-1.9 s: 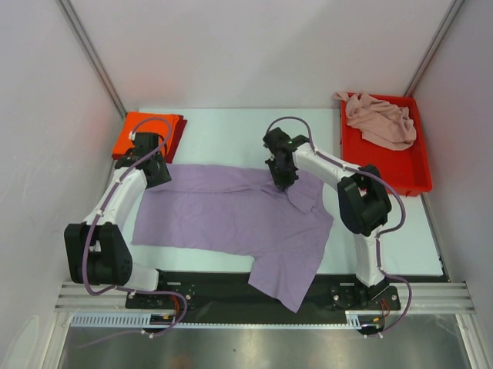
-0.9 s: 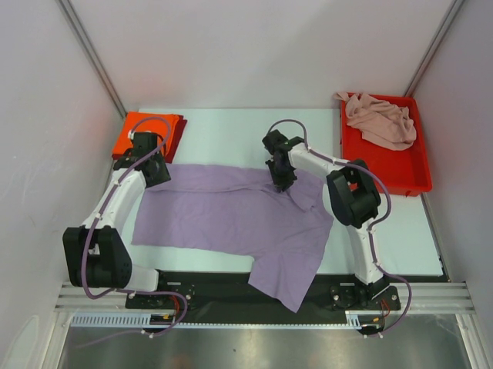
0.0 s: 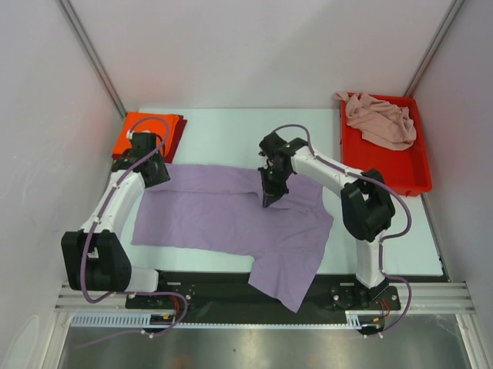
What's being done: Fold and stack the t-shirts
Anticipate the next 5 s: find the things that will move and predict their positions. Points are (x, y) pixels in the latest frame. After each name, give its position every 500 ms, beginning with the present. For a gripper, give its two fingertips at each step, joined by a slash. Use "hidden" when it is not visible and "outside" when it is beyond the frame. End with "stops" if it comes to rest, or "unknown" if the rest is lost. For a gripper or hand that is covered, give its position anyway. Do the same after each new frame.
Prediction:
robot's left gripper: (154, 182)/(164, 179) (155, 186)/(165, 183) (186, 190)/(196, 188) (189, 191)/(198, 189) (189, 191)/(198, 189) (188, 191)/(198, 189) (187, 192)/(197, 190) (187, 192)/(197, 191) (219, 205)/(227, 205) (207, 178)/(216, 176) (167, 173)/(173, 170)
robot's right gripper: (265, 206)/(265, 206) (256, 215)/(268, 215) (303, 219)/(303, 219) (305, 218)/(307, 218) (304, 210)/(308, 211) (302, 210)/(304, 210) (305, 212)/(305, 212) (307, 229)/(307, 229) (310, 194)/(322, 199) (310, 164)/(323, 167) (314, 167)/(326, 171)

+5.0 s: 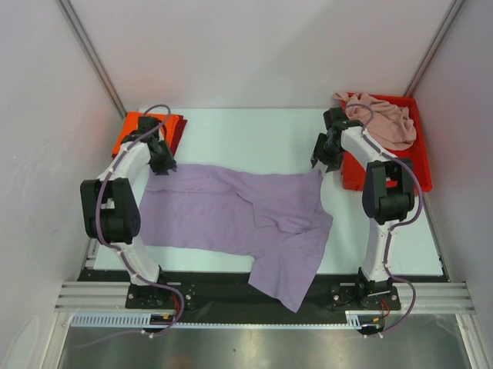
robot's left gripper: (169, 173)/(175, 170) (158, 173)/(164, 170) (155, 176)/(160, 174) (152, 177)/(159, 174) (140, 167)/(147, 162) (150, 188)/(154, 186) (142, 203)/(146, 200) (129, 171)/(139, 164) (139, 181)/(147, 175) (145, 177)/(150, 174) (147, 172)/(148, 171)
robot's right gripper: (314, 167)/(326, 171) (312, 171)/(321, 175) (326, 172)/(326, 172) (329, 166)/(330, 167) (313, 156)/(327, 158) (280, 188)/(293, 188) (274, 191)/(287, 191) (276, 196)/(289, 196) (279, 194)/(292, 194) (280, 194)/(292, 193) (284, 197)/(294, 198)

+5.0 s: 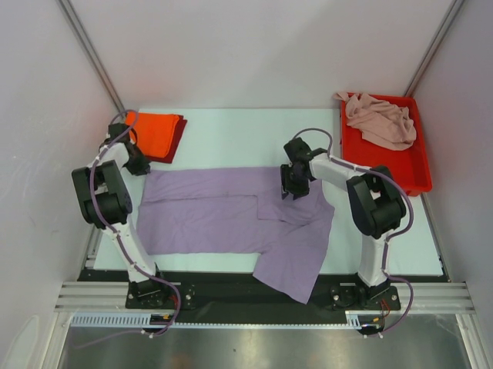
purple t-shirt: (240, 219) (240, 219) (240, 219) (240, 219) (240, 219) (240, 218) (240, 217) (240, 212) stops
robot's left gripper: (147, 172)/(148, 171) (146, 168)/(146, 168) (140, 175)/(147, 170) (146, 174)/(150, 171) (144, 170)/(146, 169) (137, 172)/(145, 166) (161, 187)/(165, 185) (162, 184)/(167, 182) (151, 182)/(165, 174) (159, 196)/(175, 188) (168, 208)/(185, 201)
robot's right gripper: (284, 198)/(294, 198) (285, 196)/(295, 198) (285, 196)/(295, 198) (285, 196)/(294, 198) (285, 196)/(295, 198) (293, 171)/(304, 173) (303, 171)/(314, 172) (302, 171)/(313, 171) (302, 161)/(321, 160) (306, 226)/(324, 228) (308, 282)/(320, 284)

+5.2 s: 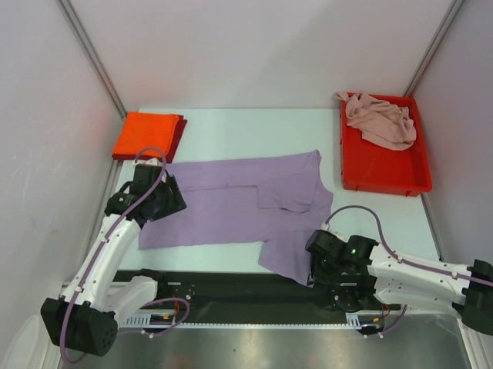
purple t-shirt: (240, 208) (240, 208) (240, 208) (240, 207) (240, 207) (240, 206) (239, 207) (238, 208) (235, 204) (233, 191) (233, 189)
robot's left gripper: (168, 212)/(185, 205) (167, 214)/(184, 207) (159, 221)/(176, 213) (140, 241)/(151, 228) (145, 253)/(148, 245) (140, 254)/(144, 244) (140, 247)/(140, 246) (133, 247)/(133, 247) (132, 240)/(132, 240) (127, 207)/(127, 207) (131, 194)/(131, 194)
robot's right gripper: (308, 283)/(319, 285) (304, 283)/(312, 285) (310, 282)/(310, 282) (306, 269)/(306, 269) (307, 266)/(307, 266) (309, 264)/(309, 264) (314, 266)/(314, 266) (325, 258)/(325, 258) (326, 239)/(326, 239) (328, 193)/(328, 193) (323, 178)/(323, 178)

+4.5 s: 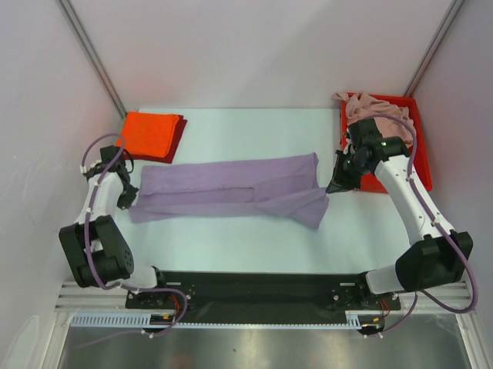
robot's left gripper: (127, 206)/(127, 206) (132, 194)/(132, 194) (137, 190)/(137, 190) (140, 188)/(140, 188) (139, 187)/(143, 185) (130, 182)/(143, 174) (135, 194)/(147, 187) (147, 202)/(152, 198) (149, 206)/(150, 205) (149, 211)/(150, 210) (149, 212)/(149, 212)
robot's right gripper: (328, 191)/(328, 191) (323, 177)/(323, 177) (327, 176)/(327, 176) (325, 169)/(325, 169) (321, 165)/(321, 165) (316, 152)/(316, 152) (307, 146)/(320, 149) (322, 189)/(331, 191) (326, 211)/(332, 214) (325, 204)/(332, 208) (330, 208)/(330, 208)

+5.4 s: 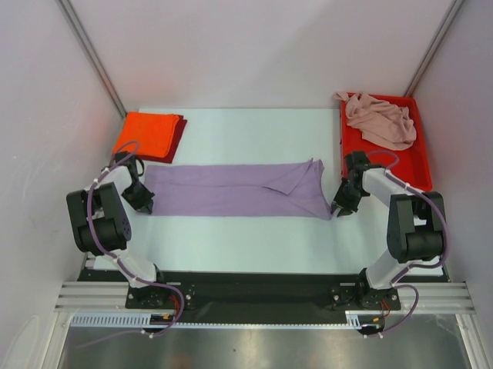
robot's right gripper: (333, 212)/(338, 214) (317, 195)/(331, 200) (320, 200)/(322, 200) (317, 186)/(333, 187) (286, 186)/(296, 187) (283, 192)/(286, 193) (273, 175)/(275, 175) (275, 173)/(288, 175) (308, 184)/(320, 186) (322, 200)/(333, 203) (333, 211)/(333, 211)

